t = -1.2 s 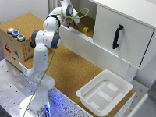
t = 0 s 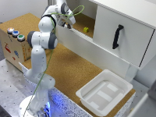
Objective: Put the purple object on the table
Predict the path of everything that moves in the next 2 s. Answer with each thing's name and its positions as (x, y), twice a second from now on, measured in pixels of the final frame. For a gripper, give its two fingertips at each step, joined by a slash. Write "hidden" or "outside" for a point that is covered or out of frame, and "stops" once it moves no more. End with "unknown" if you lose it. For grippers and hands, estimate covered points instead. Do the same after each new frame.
small dark purple object: (69, 27) (66, 36) (63, 46) (63, 54) (64, 58)
gripper: (71, 24)/(69, 23) (69, 32)/(67, 31) (66, 43)/(63, 41) (66, 53)/(64, 51) (67, 55)/(65, 53)

